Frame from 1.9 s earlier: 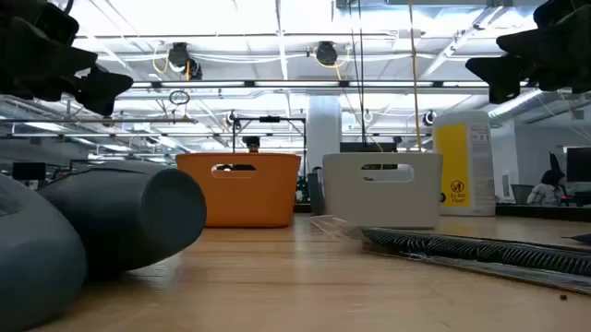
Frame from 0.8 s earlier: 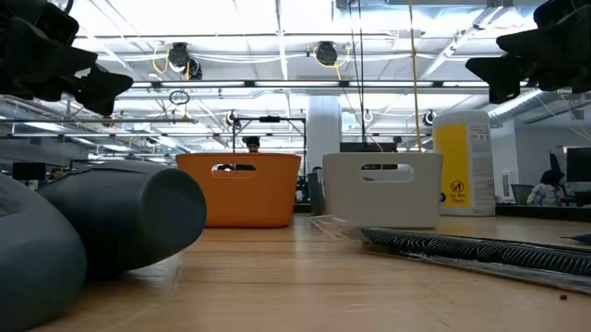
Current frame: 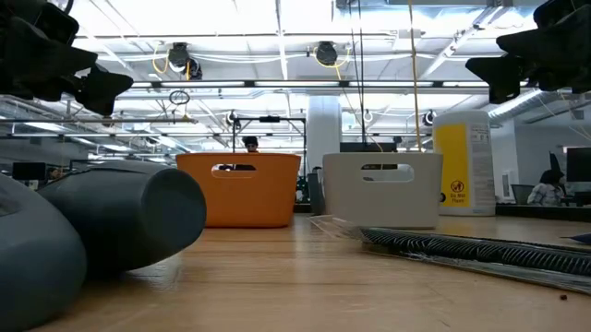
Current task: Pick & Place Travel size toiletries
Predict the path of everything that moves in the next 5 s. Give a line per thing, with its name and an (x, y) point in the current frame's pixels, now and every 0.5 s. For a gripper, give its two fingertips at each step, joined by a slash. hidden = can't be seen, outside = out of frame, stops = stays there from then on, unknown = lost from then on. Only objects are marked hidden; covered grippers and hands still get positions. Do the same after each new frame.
robot's right gripper: (495, 48)/(469, 67) (495, 33)/(469, 57) (499, 0)/(471, 32) (490, 2)/(467, 32) outside outside/(466, 5) outside outside outside outside outside

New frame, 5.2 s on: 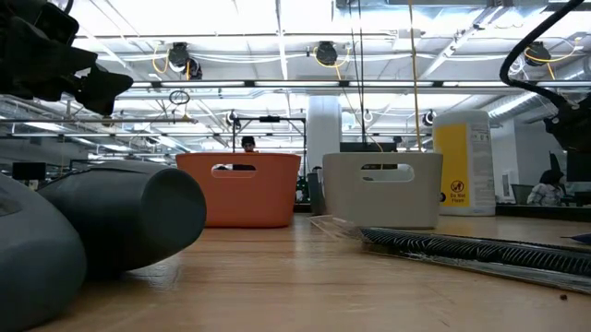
dark blue toiletry packet: hidden (585, 177) (566, 157) (505, 143) (453, 134) (418, 124) (386, 112) (369, 109) (362, 116) (355, 140) (357, 170)
white plastic basket: (382, 190) (382, 190) (382, 190) (382, 190) (382, 190) (375, 190) (369, 190) stops
robot's right gripper: outside outside (557, 143)/(562, 154) (474, 125)/(476, 134) (430, 119)/(431, 125) (401, 114)/(403, 119) (375, 100)/(377, 106) (355, 98)/(360, 102) (358, 107)/(365, 110) (353, 138)/(359, 141) (359, 153)/(366, 155)

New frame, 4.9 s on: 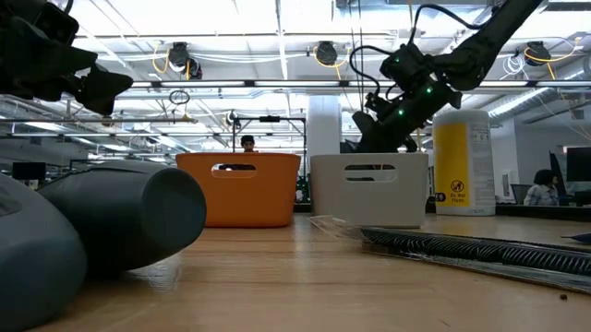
dark blue toiletry packet: (356, 167) (361, 182) hidden hidden hidden hidden hidden hidden hidden hidden hidden
robot's right gripper: (359, 153)/(365, 155) (357, 154)/(369, 157) (353, 118)/(363, 125) (410, 66)/(414, 80) (560, 108)/(562, 122) outside outside outside outside outside outside

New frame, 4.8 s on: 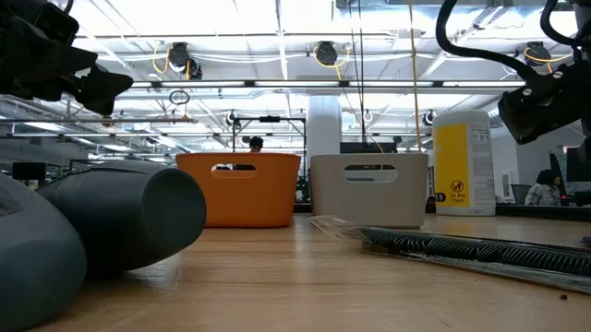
dark blue toiletry packet: (588, 242) (588, 242) (585, 240) (574, 224) (558, 200) (539, 176) (502, 141) (431, 78) (391, 81) (372, 92) (363, 105)
robot's right gripper: outside outside outside outside/(581, 210) (549, 167)/(540, 174) (510, 161)/(502, 170) (466, 115)/(458, 129) (412, 59)/(408, 72) (374, 61)/(371, 73) (358, 80)/(359, 88) (355, 94)/(359, 99)

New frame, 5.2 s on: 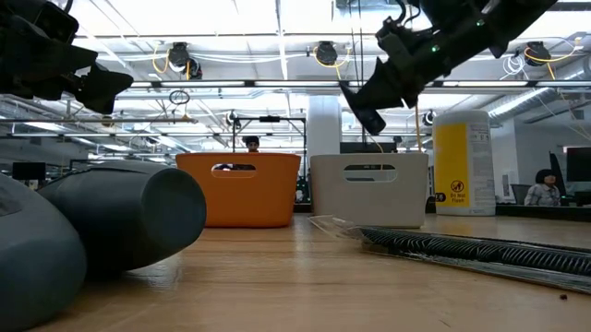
dark blue toiletry packet: (362, 110) (364, 116) (360, 110) (364, 124) (367, 138) (368, 167) (368, 177) (368, 180) (368, 182) (368, 182) hidden
robot's right gripper: (356, 98)/(360, 103) (358, 106)/(364, 110) (355, 98)/(361, 103) (355, 112)/(360, 117) (363, 127)/(369, 131) (357, 148)/(364, 151) (364, 160)/(371, 162) (367, 162)/(374, 164) (368, 162)/(375, 163) (362, 158)/(373, 161) (349, 115)/(358, 121)

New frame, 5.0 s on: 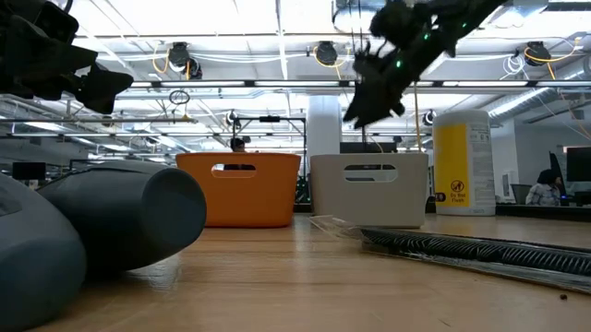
robot's left gripper: (134, 79)/(101, 59) (134, 79)/(101, 59) (139, 69)/(109, 52) (139, 69)/(109, 41) (144, 94)/(126, 60) (129, 137)/(123, 107) (44, 194)/(53, 179) (15, 234)/(30, 237) (16, 237)/(24, 240) (25, 236)/(28, 238) (81, 201)/(83, 201)
robot's right gripper: (349, 115)/(358, 121) (365, 26)/(362, 46) outside/(419, 23) (480, 22)/(455, 45) (485, 40)/(462, 58) (486, 42)/(464, 59) (487, 47)/(465, 64) (487, 46)/(465, 63) (487, 46)/(465, 63) (487, 48)/(465, 65) (487, 44)/(465, 60)

